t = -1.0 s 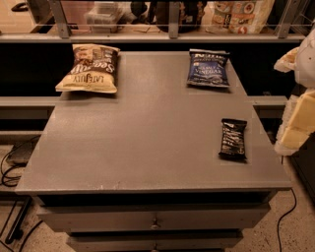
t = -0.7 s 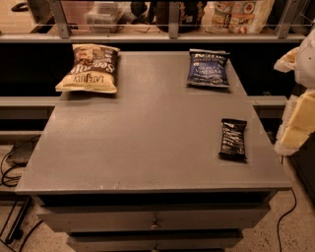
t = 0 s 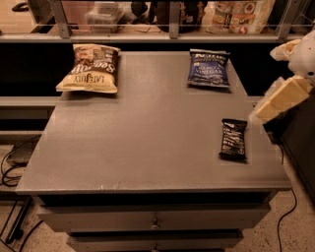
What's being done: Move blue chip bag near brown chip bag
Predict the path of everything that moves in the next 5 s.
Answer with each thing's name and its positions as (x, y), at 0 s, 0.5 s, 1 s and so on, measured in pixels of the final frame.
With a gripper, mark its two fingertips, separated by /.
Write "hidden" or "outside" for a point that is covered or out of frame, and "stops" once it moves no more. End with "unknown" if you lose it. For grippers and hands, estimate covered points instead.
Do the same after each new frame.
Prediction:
blue chip bag: (209, 68) (209, 68) (209, 68) (209, 68) (209, 68) (208, 68) (205, 67) (203, 66) (198, 64) (172, 58) (143, 59)
robot gripper: (253, 120)/(272, 54) (242, 108)/(268, 48) (232, 96)/(265, 43) (219, 92)/(249, 48) (206, 88)/(233, 52) (197, 84)/(221, 57) (198, 81)/(215, 62) (199, 78)/(210, 67) (196, 66)/(199, 64) (173, 60)/(176, 57) (146, 60)/(149, 57)

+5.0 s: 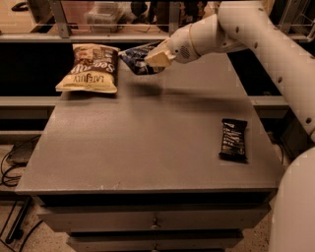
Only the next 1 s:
blue chip bag: (143, 59) (133, 65) (129, 78)
robot gripper: (146, 60)/(149, 57) (133, 66)/(139, 57) (125, 75)/(136, 53)

